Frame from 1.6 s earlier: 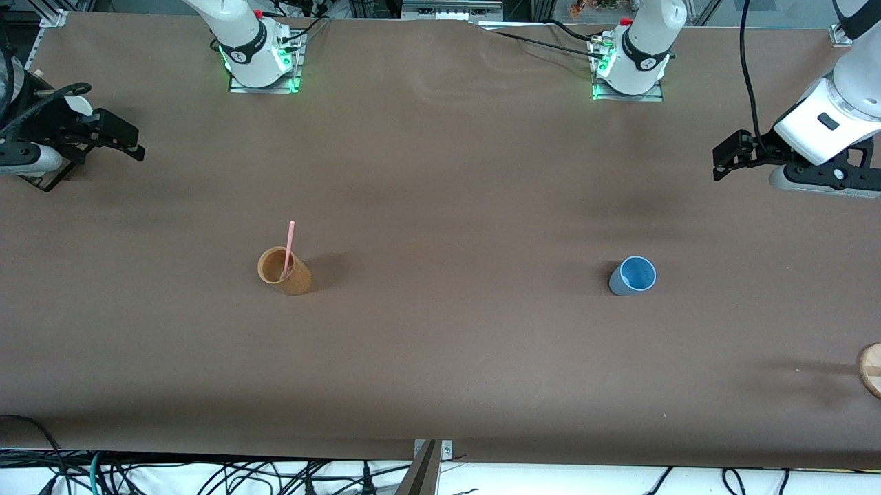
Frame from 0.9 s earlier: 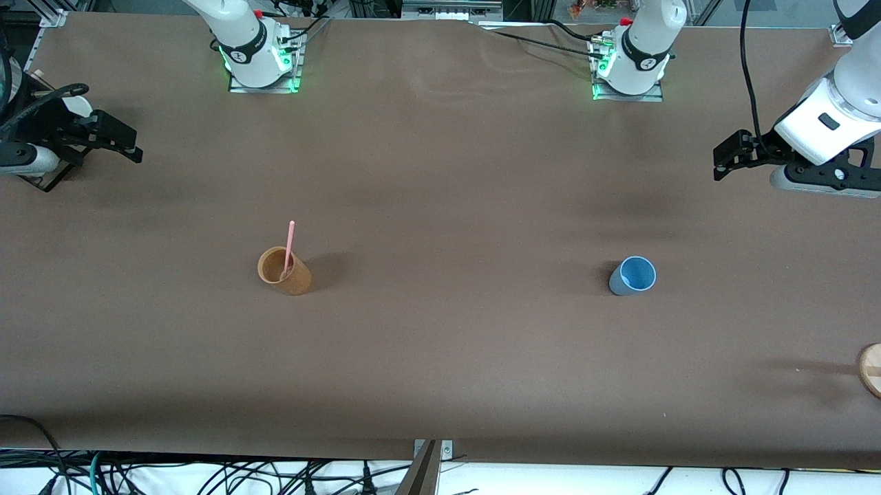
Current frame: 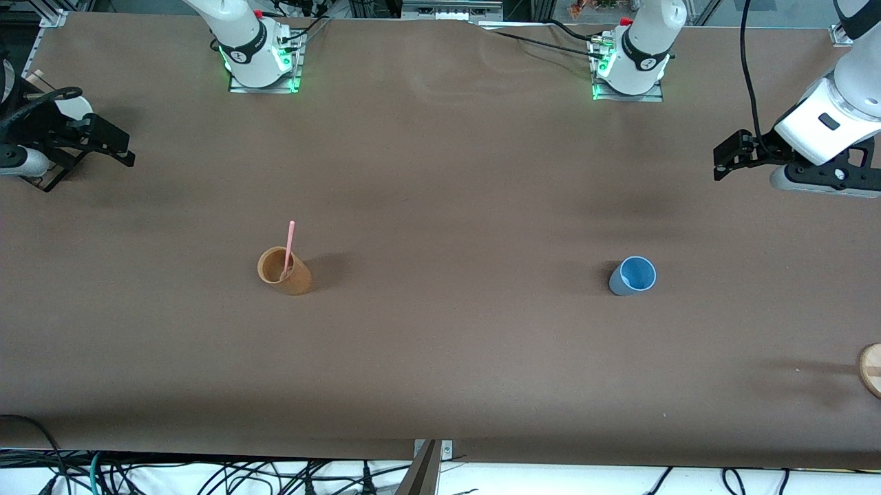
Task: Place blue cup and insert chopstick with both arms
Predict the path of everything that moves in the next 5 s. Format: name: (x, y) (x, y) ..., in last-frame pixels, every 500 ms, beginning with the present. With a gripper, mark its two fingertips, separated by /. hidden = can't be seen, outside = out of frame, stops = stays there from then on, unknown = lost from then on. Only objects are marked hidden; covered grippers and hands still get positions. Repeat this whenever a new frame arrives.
blue cup: (632, 276) (632, 276) (632, 276) (632, 276) (632, 276) (632, 276) (631, 276) (631, 276) (625, 276) (580, 268) (506, 244)
robot's left gripper: (718, 175)/(774, 181) (718, 175)/(774, 181) (716, 177)/(772, 183) (711, 182)/(766, 188) (706, 188)/(759, 194) (700, 213)/(750, 218) (655, 256)/(696, 261) (630, 275)/(657, 278) (641, 279)/(644, 279) (597, 275)/(599, 275) (498, 236)/(500, 236)
robot's right gripper: (75, 164)/(130, 162) (71, 164)/(128, 162) (71, 164)/(127, 162) (71, 164)/(127, 163) (71, 164)/(127, 163) (77, 168)/(133, 167) (109, 205)/(161, 202) (175, 230)/(217, 236) (242, 226)/(279, 240) (257, 229)/(291, 245) (271, 229)/(300, 243)

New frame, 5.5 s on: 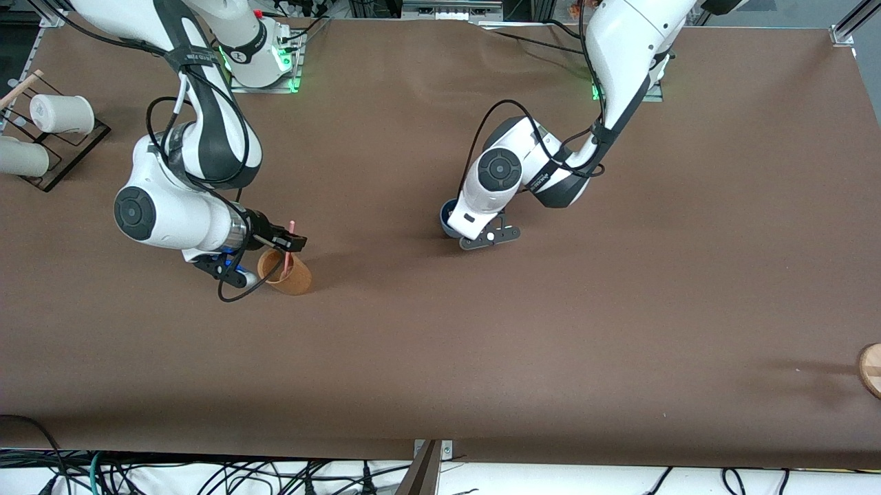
pink chopstick: (288, 254) (289, 254) (292, 257) (289, 248) (305, 230) (359, 213) (413, 197) (450, 198) (460, 200) (458, 202) (448, 205)
robot's left gripper: (469, 217)/(471, 216) (462, 223)/(482, 219) (505, 202)/(550, 191) (633, 198)/(689, 199) (698, 189)/(752, 193) (701, 175)/(754, 179) (708, 188)/(763, 191) stops
robot's right gripper: (281, 232)/(302, 242) (288, 235)/(298, 239) (293, 236)/(296, 238) (285, 225)/(289, 226) (282, 198)/(285, 199) (314, 168)/(318, 170) (418, 165)/(421, 167) (465, 174)/(467, 178) (469, 176)/(472, 179) (469, 176)/(472, 180) (466, 173)/(474, 188)

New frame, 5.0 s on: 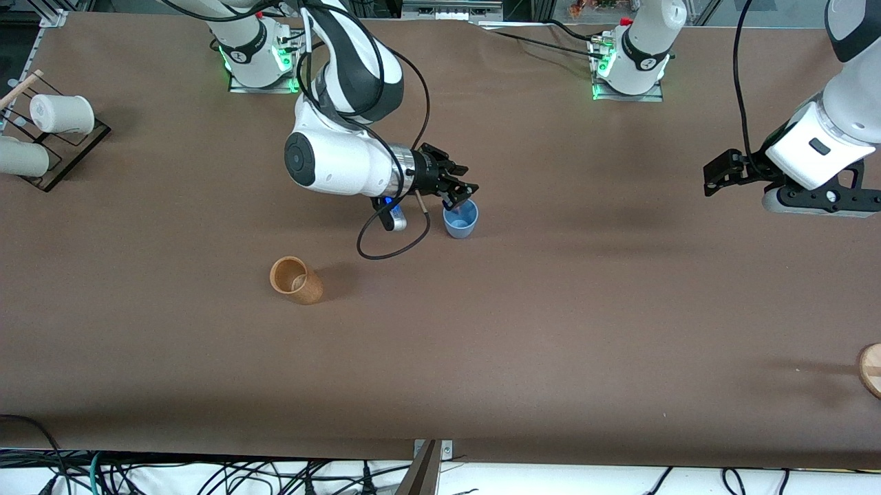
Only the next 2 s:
robot's right gripper: (466, 173)/(475, 189) (459, 164)/(477, 199) (401, 184)/(425, 215) (249, 207)/(283, 223) (124, 186)/(176, 192)

